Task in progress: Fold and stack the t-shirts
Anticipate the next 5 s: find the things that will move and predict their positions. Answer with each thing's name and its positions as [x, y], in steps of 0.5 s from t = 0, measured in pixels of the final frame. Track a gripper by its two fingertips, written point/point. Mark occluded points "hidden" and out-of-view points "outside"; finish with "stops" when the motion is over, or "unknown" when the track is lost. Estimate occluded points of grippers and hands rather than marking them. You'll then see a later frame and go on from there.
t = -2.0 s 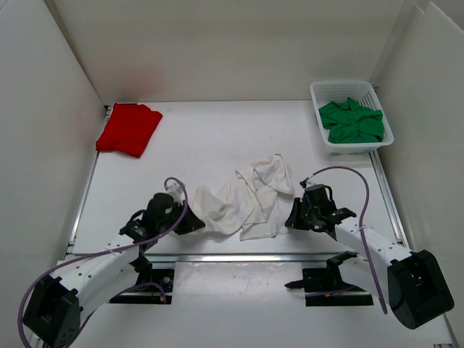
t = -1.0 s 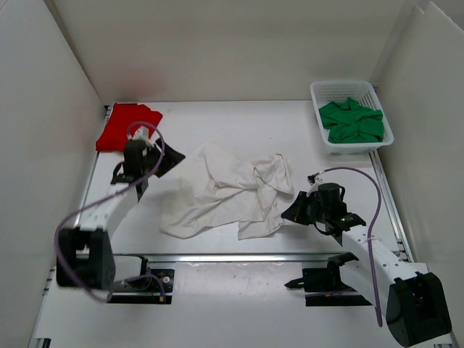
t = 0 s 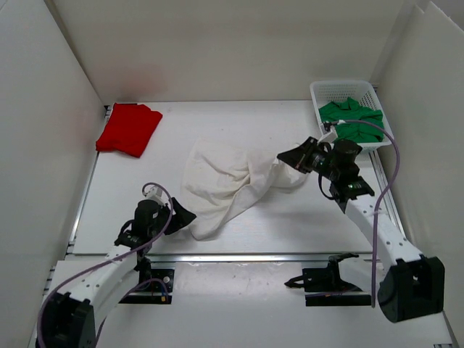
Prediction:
robot's left gripper: [182, 222]/[194, 216] [183, 181]/[183, 181] [162, 187]/[177, 176] [165, 207]/[173, 201] [166, 201]/[171, 196] [168, 199]/[170, 196] [168, 199]/[171, 196] [170, 196]/[170, 196] [158, 185]/[167, 176] [162, 197]/[169, 192] [164, 193]/[164, 193]
robot's right gripper: [277, 155]/[278, 155] [286, 217]/[288, 218] [282, 208]/[284, 208] [254, 221]/[259, 219] [239, 220]/[246, 215] [241, 220]/[248, 216] [244, 216]/[246, 215] [256, 181]/[257, 181] [285, 166]/[287, 166] [278, 181]/[280, 181] [274, 187]/[275, 186]

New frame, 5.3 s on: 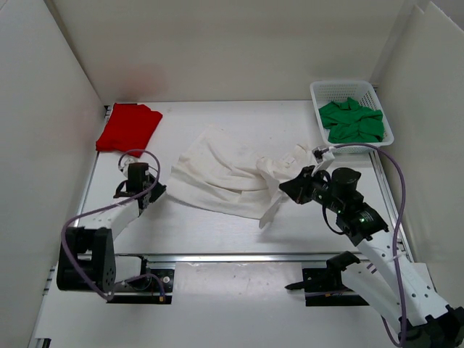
white t-shirt: [234, 178] [245, 160] [240, 164] [236, 138] [226, 81] [223, 120] [230, 151] [241, 166] [232, 106] [222, 105] [234, 153]
robot's left gripper: [164, 188]/[164, 188] [135, 111]/[135, 111] [135, 97]/[135, 97] [150, 76]/[150, 76] [123, 60]/[123, 60] [139, 138]/[139, 138] [100, 53]/[100, 53] [147, 94]/[147, 94] [133, 48]/[133, 48] [129, 113]/[129, 113] [150, 185]/[150, 185]
robot's right gripper: [280, 185]/[281, 184] [331, 128]/[333, 128] [322, 61]/[325, 61] [311, 51]/[313, 51] [347, 20]/[350, 21] [319, 151]/[321, 151] [386, 28]/[390, 29] [314, 53]/[317, 53] [327, 22]/[330, 22] [311, 101]/[313, 101] [307, 196]/[309, 196]

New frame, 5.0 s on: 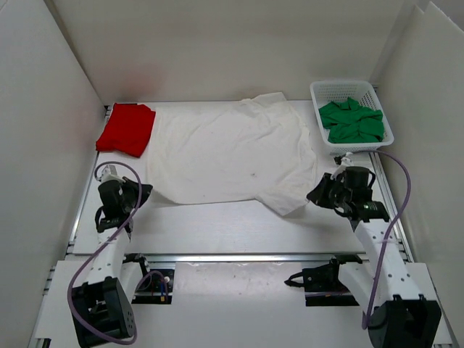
white t-shirt: [234, 153] [237, 163] [236, 160] [235, 149] stops
robot's left gripper: [150, 185]/[150, 185] [153, 194]/[153, 194] [149, 176]/[149, 176] [146, 162]/[146, 162] [149, 165]/[150, 163] [145, 181]/[150, 173] [156, 187]/[157, 186] [156, 182]/[156, 182] stops
robot's right gripper: [307, 196]/[309, 196] [299, 218]/[301, 218] [309, 174]/[311, 175] [308, 147]/[310, 148] [299, 128]/[301, 129] [298, 129]/[306, 131] [314, 178]/[320, 182] [314, 169]/[320, 173] [314, 173]/[316, 174] [316, 164]/[320, 167] [305, 158]/[307, 159]

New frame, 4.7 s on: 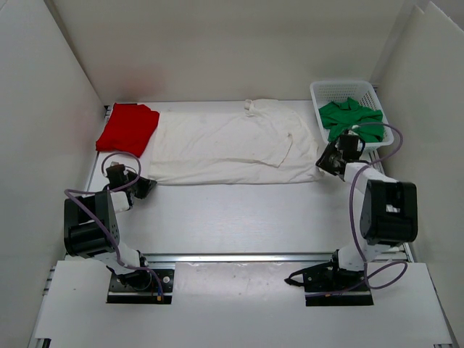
white t-shirt: [234, 146] [234, 146] [235, 163] [236, 172] [238, 175] [238, 175] [238, 175] [238, 176] [238, 177] [237, 183] [236, 184]
robot's left gripper: [155, 182]/[155, 182] [154, 181]/[154, 181] [148, 193]/[148, 193] [153, 198]/[157, 192] [175, 193]/[177, 191] [177, 194]/[178, 193] [179, 195]/[181, 194] [189, 195]/[190, 194] [195, 206]/[196, 205] [186, 213]/[190, 211] [192, 179]/[195, 176]
robot's right gripper: [317, 162]/[323, 166] [296, 170]/[298, 170] [298, 200]/[300, 200] [298, 206]/[303, 207] [278, 202]/[283, 203] [275, 202]/[280, 203] [269, 178]/[271, 179] [264, 174]/[267, 175] [255, 211]/[257, 211] [260, 205]/[265, 205] [280, 126]/[285, 127]

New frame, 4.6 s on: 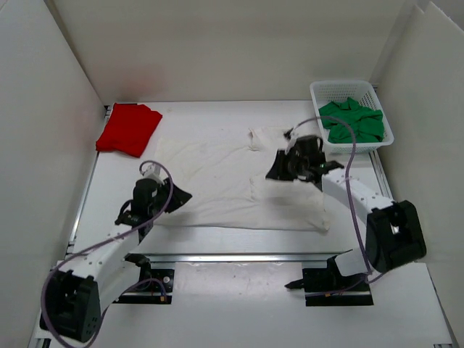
robot's left gripper: [187, 198]/[191, 196] [192, 178]/[195, 176] [195, 176]/[198, 174] [194, 174]/[197, 173] [194, 173]/[197, 171] [193, 170]/[196, 168] [196, 171]/[199, 169] stops
robot's right gripper: [266, 177]/[269, 178] [280, 131]/[286, 132] [273, 119]/[282, 120] [269, 132]/[283, 132] [273, 129]/[275, 129] [281, 120]/[292, 122] [277, 127]/[288, 130] [275, 128]/[276, 129] [279, 122]/[283, 123] [272, 128]/[285, 129] [279, 134]/[280, 134]

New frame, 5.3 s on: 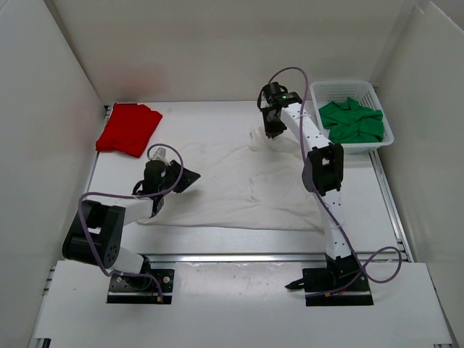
robot's left gripper: [197, 177]/[199, 175] [198, 178]/[200, 176] [195, 170]/[197, 168] [195, 171]/[197, 169] [191, 165]/[193, 163] [179, 152]/[182, 147] [159, 151]/[166, 145] [154, 151]/[161, 146] [157, 140]/[162, 137] stops
robot's right gripper: [270, 138]/[273, 137] [273, 158]/[282, 157] [272, 126]/[276, 126] [255, 144]/[260, 143] [268, 142]/[278, 142] [259, 146]/[269, 144] [259, 147]/[266, 146] [262, 145]/[264, 145] [263, 147]/[265, 147] [264, 147]/[266, 147] [265, 143]/[267, 143]

